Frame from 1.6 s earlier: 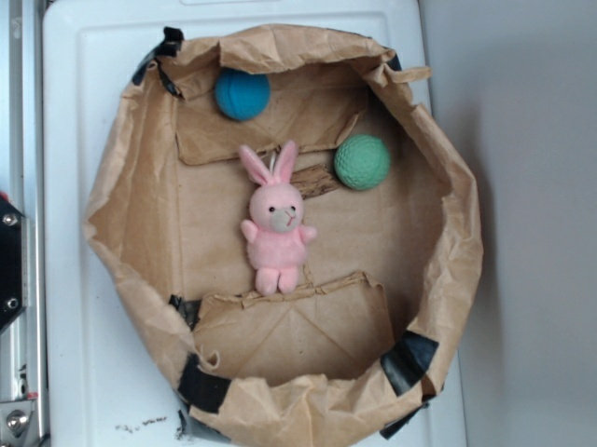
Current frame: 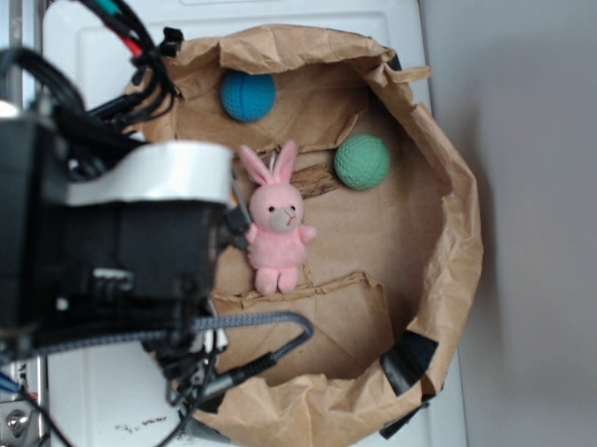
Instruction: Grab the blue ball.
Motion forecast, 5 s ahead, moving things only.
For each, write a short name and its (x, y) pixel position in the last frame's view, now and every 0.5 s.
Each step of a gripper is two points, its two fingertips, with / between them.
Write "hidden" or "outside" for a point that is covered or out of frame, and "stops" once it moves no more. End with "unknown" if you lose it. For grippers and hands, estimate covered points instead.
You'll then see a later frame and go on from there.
pink plush bunny: (277, 224) (277, 224) (277, 224) (277, 224) (277, 224) (282, 225) (305, 225) (321, 225) (329, 223) stops
robot's right gripper: (139, 212)/(189, 327) (140, 211)/(192, 325) (158, 240)/(233, 311) (148, 198)/(232, 248) (156, 171)/(240, 215) (150, 166)/(235, 207) (208, 176)/(290, 209) (296, 170)/(375, 194) (307, 143)/(380, 175) (296, 130)/(367, 170) (295, 129)/(366, 169)

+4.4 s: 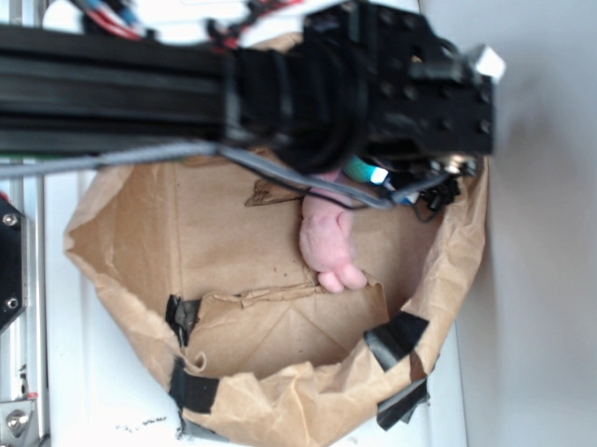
pink plush bunny: (328, 223) (326, 223) (322, 224) (314, 225) stops
green ball: (366, 157) (362, 153) (363, 164) (371, 198) stops
robot's right gripper: (301, 133)/(372, 172) (296, 129)/(367, 169) (273, 125)/(346, 168) (221, 113)/(301, 164) (214, 116)/(296, 163) (204, 107)/(291, 144) (189, 103)/(281, 130) (203, 99)/(295, 123) (228, 111)/(315, 125) (228, 111)/(313, 123) (212, 105)/(293, 122)

